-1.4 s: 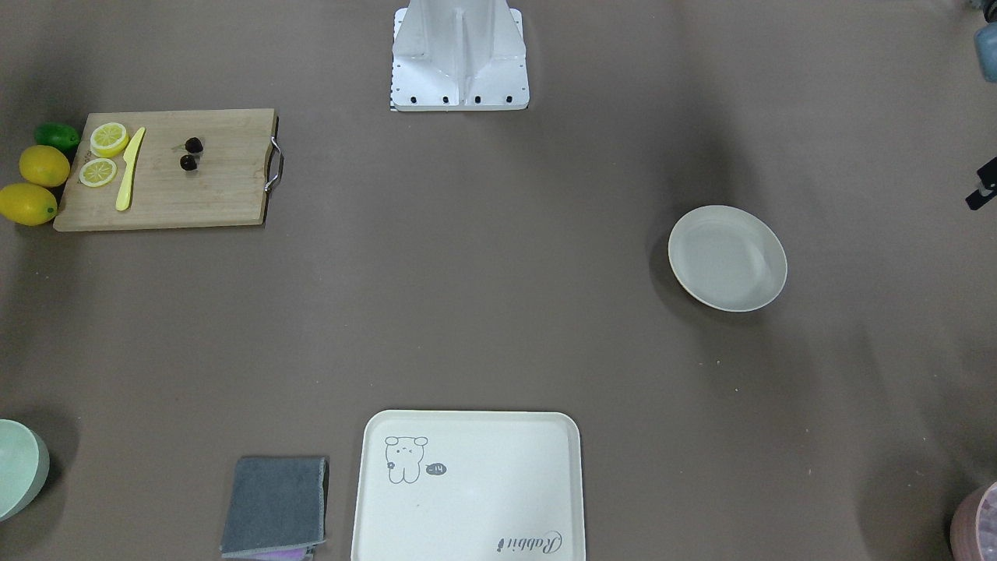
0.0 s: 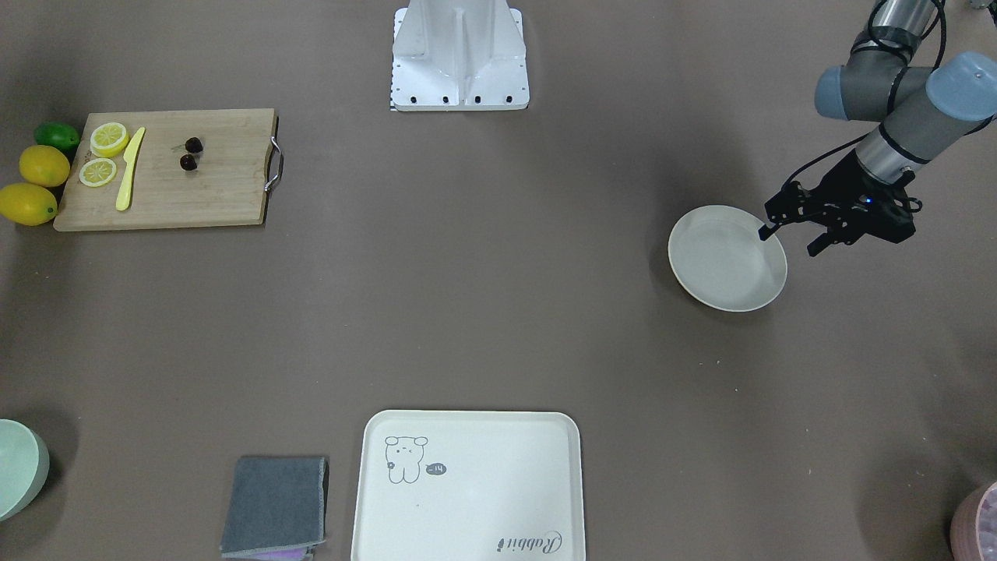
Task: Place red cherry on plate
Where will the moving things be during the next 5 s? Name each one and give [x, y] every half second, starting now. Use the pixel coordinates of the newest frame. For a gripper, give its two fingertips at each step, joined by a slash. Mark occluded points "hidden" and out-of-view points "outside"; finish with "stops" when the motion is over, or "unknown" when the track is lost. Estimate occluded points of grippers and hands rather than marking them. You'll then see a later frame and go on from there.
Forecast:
round cream plate: [728, 259] [728, 259] [726, 258] [721, 254] [715, 249] [709, 243] [655, 235] [555, 226] [468, 214] [441, 195] [429, 186]
robot's left gripper: [810, 253]/[766, 238] [814, 257]/[774, 242] [796, 261]/[758, 248] [772, 263]/[751, 256] [761, 251]/[757, 249] [760, 245]/[758, 244] [730, 243]/[727, 242] [636, 232]/[632, 232] [517, 202]/[514, 202] [487, 180]/[484, 180] [489, 190]/[486, 190]

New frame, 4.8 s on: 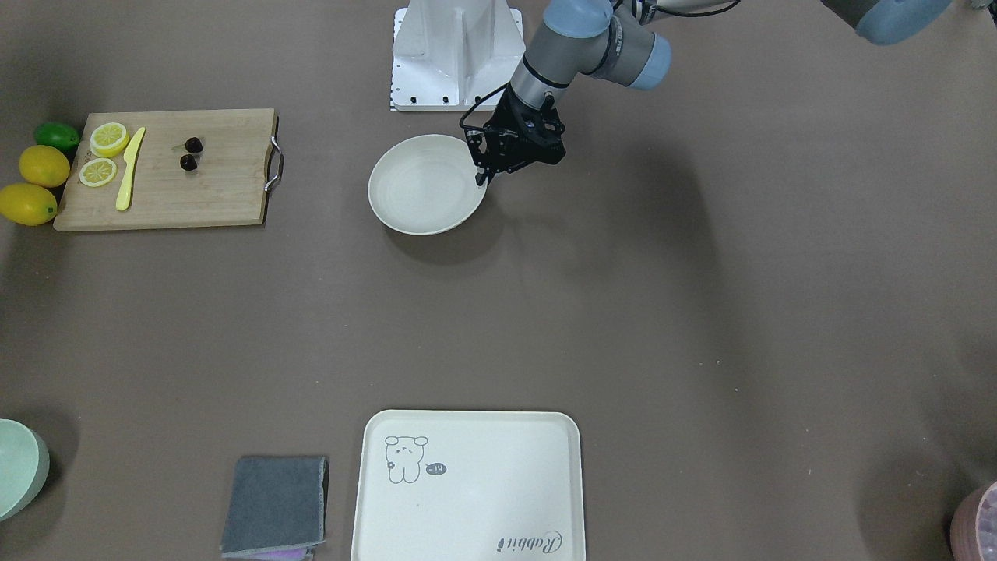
robot's left gripper: [484, 183]/[481, 182] [492, 195]/[490, 194] [496, 198]/[491, 197] [582, 209]/[539, 198] [713, 211]/[666, 197] [882, 202]/[831, 187] [978, 196]/[919, 187] outside/[938, 180] outside/[939, 172] stops
robot's right gripper: outside outside outside outside outside outside outside outside [25, 100]/outside [115, 125]/[51, 118] [180, 166]/[124, 159]

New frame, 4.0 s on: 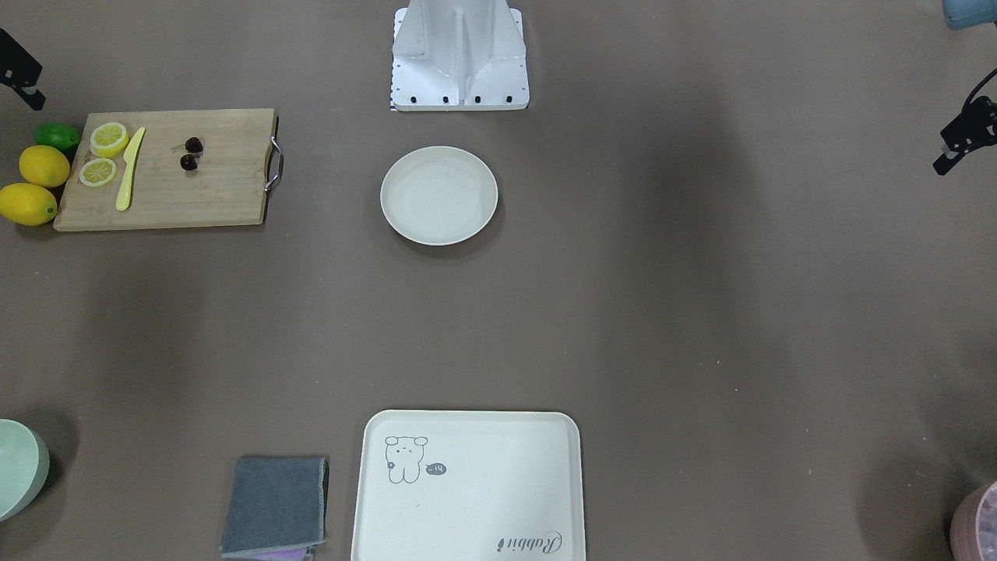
pair of dark red cherries: [190, 154] [190, 154] [190, 154] [190, 154] [190, 154] [190, 154] [190, 154] [193, 154] [201, 151] [207, 135] [214, 119]
robot's right gripper: [34, 103]/outside [124, 128]/[60, 121] [184, 169]/[128, 162] [212, 175]/[159, 168] [217, 161]/[168, 157] [217, 160]/[169, 155] [215, 161]/[176, 157] [205, 163]/[191, 161] [204, 161]/[197, 160] [195, 148]/[187, 147] [202, 123]/[192, 121]

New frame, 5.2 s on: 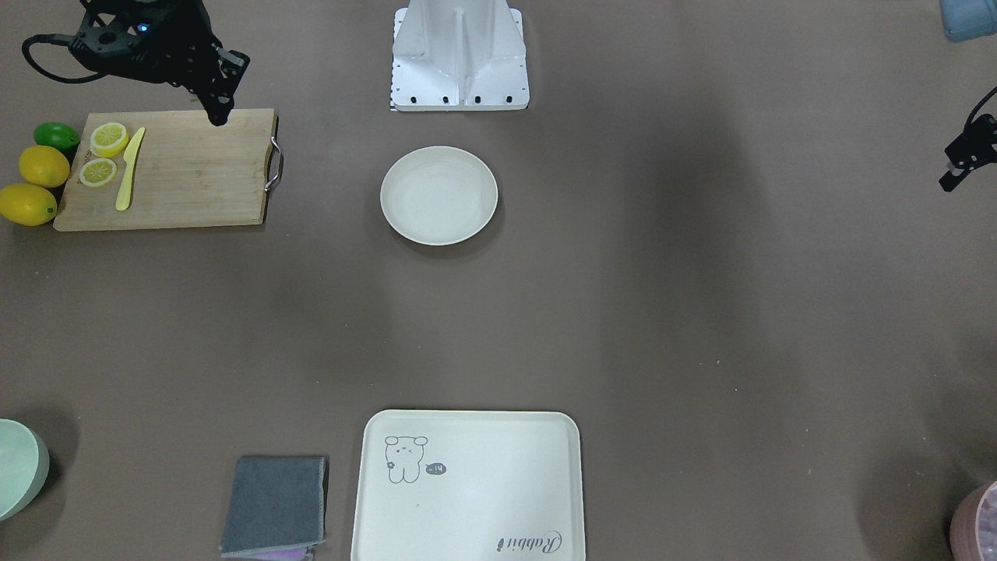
pair of dark red cherries: [217, 112] [312, 148] [407, 185] [436, 214] [445, 216] [439, 193] [436, 188] stops
robot's left gripper: outside/[946, 188] outside/[947, 204] outside/[949, 208] outside/[952, 210] outside/[956, 208] outside/[958, 212] outside/[959, 210] outside/[960, 209] outside/[959, 208] outside/[956, 208] [985, 212]/[926, 207]
robot's right gripper: [226, 114]/[216, 112] [325, 148]/[314, 146] [409, 187]/[400, 185] [446, 225]/[437, 224] [456, 229]/[448, 229] [444, 201]/[436, 200] [440, 188]/[432, 187] [451, 190]/[421, 188] [427, 189]/[370, 188] [273, 221]/[203, 224] [53, 218]/outside

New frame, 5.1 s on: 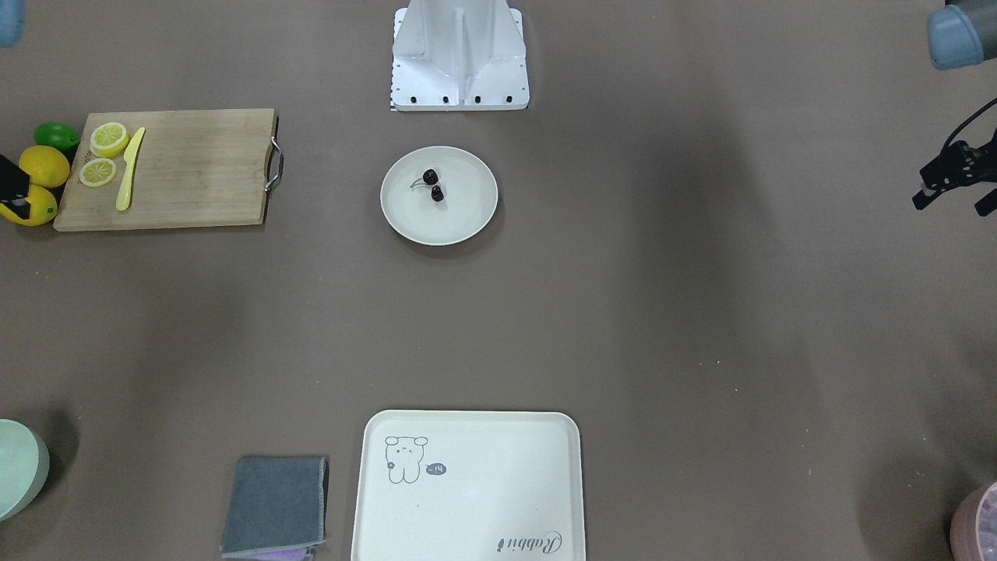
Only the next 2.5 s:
robot's left gripper: [979, 212]/[920, 206] [953, 206]/[895, 196] [963, 212]/[908, 206] outside/[971, 209] outside outside/[995, 187]
robot's right gripper: [26, 212]/outside outside outside outside outside outside

